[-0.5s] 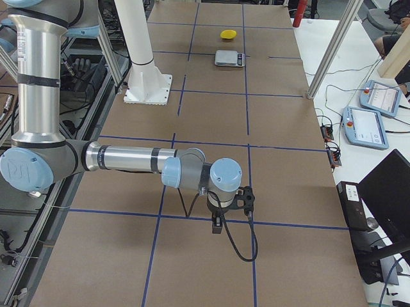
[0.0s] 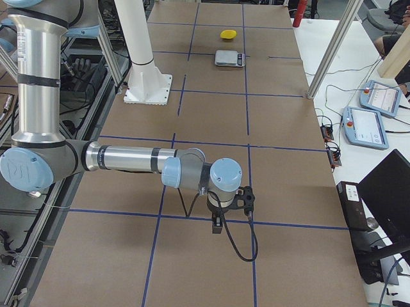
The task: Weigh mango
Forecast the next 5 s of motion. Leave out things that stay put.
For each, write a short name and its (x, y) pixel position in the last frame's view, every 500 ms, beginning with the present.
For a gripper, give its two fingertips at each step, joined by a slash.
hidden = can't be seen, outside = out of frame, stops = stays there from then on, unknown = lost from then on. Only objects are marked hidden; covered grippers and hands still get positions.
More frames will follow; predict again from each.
yellow mango: (228, 35) (228, 35) (228, 35) (228, 35) (228, 35) (228, 35) (230, 29) (232, 27) (231, 38) (230, 50) (230, 52)
right gripper: outside outside outside (234, 28)/(234, 23) (231, 34)/(231, 29) (229, 38)/(229, 34) (231, 33)/(231, 29) (233, 31)/(233, 27) (232, 42)/(232, 38) (231, 53)/(231, 49) (236, 39)/(236, 35)

